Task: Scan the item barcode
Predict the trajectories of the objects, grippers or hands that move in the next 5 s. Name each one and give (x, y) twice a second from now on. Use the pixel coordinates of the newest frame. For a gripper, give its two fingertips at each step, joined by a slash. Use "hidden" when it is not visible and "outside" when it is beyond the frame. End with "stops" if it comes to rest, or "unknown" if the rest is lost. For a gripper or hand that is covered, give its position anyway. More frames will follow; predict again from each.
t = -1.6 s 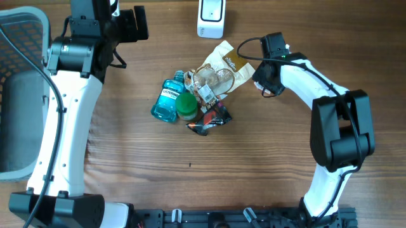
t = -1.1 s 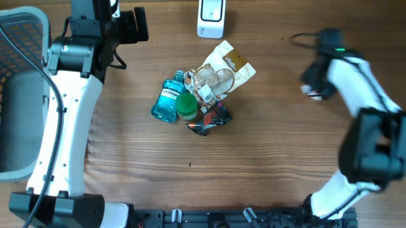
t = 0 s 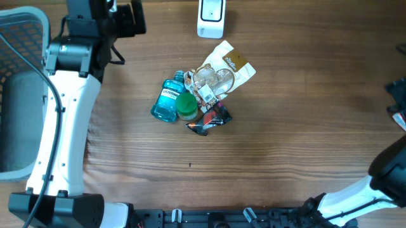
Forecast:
green-lidded jar: (187, 106) (187, 106) (187, 106) (187, 106) (187, 106) (187, 104) (187, 104) (187, 104) (192, 107) (198, 111) (205, 112)
black and red wrapper: (211, 120) (211, 120) (211, 120) (211, 120) (211, 120) (211, 120) (211, 120) (211, 120) (212, 122) (215, 126) (218, 130)
robot's left gripper: (99, 10)/(138, 8) (53, 31)/(89, 15) (54, 40)/(89, 21) (55, 41)/(89, 22) (56, 46)/(90, 26) stops
robot's right gripper: (397, 94)/outside (261, 55)/(293, 60) (196, 78)/(223, 98) (183, 85)/(197, 113) (180, 95)/(187, 122) (184, 89)/(190, 117) (181, 84)/(189, 113) (181, 88)/(189, 115) (179, 92)/(188, 110) (181, 101)/(201, 109) (203, 124)/(230, 116)

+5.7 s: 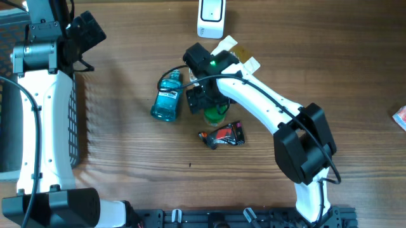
green-lidded jar: (214, 113) (218, 115) hidden hidden hidden hidden (219, 105) (219, 104) (219, 104) (212, 105) (203, 105)
robot's left gripper: (59, 47)/(92, 28) (60, 49)/(93, 30) (61, 50)/(94, 31) (61, 50)/(94, 31) (61, 51)/(94, 31) (61, 51)/(94, 32) (62, 53)/(95, 34) (62, 53)/(95, 34) (62, 53)/(95, 34) (62, 54)/(95, 35) (64, 60)/(97, 42)
robot's right gripper: (197, 107)/(226, 101) (208, 108)/(233, 124) (212, 101)/(224, 127) (213, 104)/(222, 130) (215, 106)/(225, 122) (203, 100)/(231, 108) (203, 99)/(229, 112) (205, 100)/(230, 113) (209, 104)/(227, 112) (213, 112)/(231, 118) (187, 102)/(204, 113)

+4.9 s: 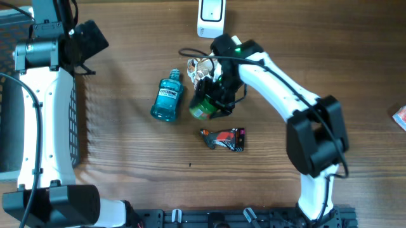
green-lidded jar: (204, 106) (196, 99) (206, 64) (217, 29) (213, 8) (212, 6) (210, 5) (208, 6) (207, 8) (208, 8) (211, 8)
robot's right gripper: (191, 107)/(209, 116) (181, 97)/(197, 109) (185, 93)/(201, 103) (208, 41)/(230, 46) (207, 12)/(228, 11) outside outside (201, 1)/outside (200, 5)/(219, 1) (203, 9)/(223, 5) (206, 5)/(225, 1)

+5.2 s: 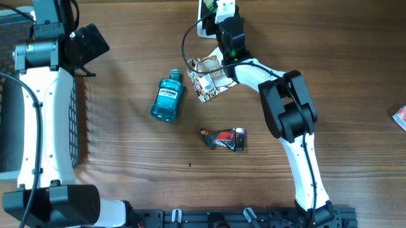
green-lidded jar: (212, 8) (205, 7) (204, 7) (203, 6) (202, 6) hidden hidden hidden hidden (380, 91) (381, 90)
robot's right gripper: (204, 3)/outside (196, 6)/(214, 2) (196, 10)/(214, 5) (193, 7)/(211, 0) (196, 7)/outside outside outside (326, 29)/(346, 39) (387, 51)/(402, 69) (380, 78)/(391, 96) (368, 87)/(384, 111)

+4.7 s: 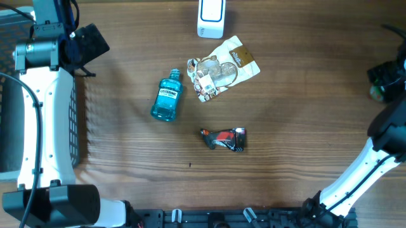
robot's left gripper: (64, 61)/(97, 43) (64, 61)/(97, 43) (64, 61)/(97, 43) (52, 46)/(86, 28) (89, 43)/(118, 25) (136, 51)/(154, 34) (173, 43)/(183, 35) (203, 51)/(203, 51) (199, 67)/(199, 67) stops
robot's right gripper: (372, 82)/(385, 102) (374, 80)/(391, 105) (292, 24)/(317, 49) (235, 77)/(254, 95) (232, 87)/(244, 107) (229, 74)/(236, 95) (229, 74)/(236, 95) (230, 74)/(235, 95) (230, 71)/(235, 94) (226, 57)/(233, 78) (220, 51)/(225, 63)

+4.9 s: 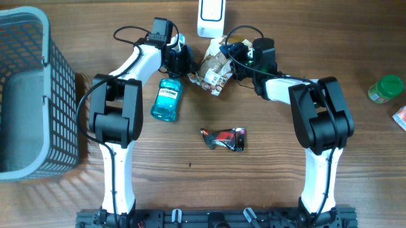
cream and brown snack pouch: (218, 65) (217, 66) (219, 71) (226, 71) (237, 67) (247, 63) (241, 43) (230, 18) (223, 3) hidden (183, 1)
robot's left gripper: (199, 68)/(199, 68) (198, 68)/(198, 68) (196, 71)/(204, 66) (194, 71)/(213, 57) (194, 71)/(213, 57) (181, 66)/(203, 53) (173, 69)/(196, 55) (135, 58)/(159, 41) (107, 66)/(130, 46) stops
robot's right gripper: (221, 50)/(225, 63) (217, 62)/(220, 67) (220, 67)/(222, 71) (233, 69)/(235, 73) (250, 44)/(253, 47) (256, 54)/(257, 60) (257, 39)/(258, 43) (244, 1)/(249, 1) outside outside outside

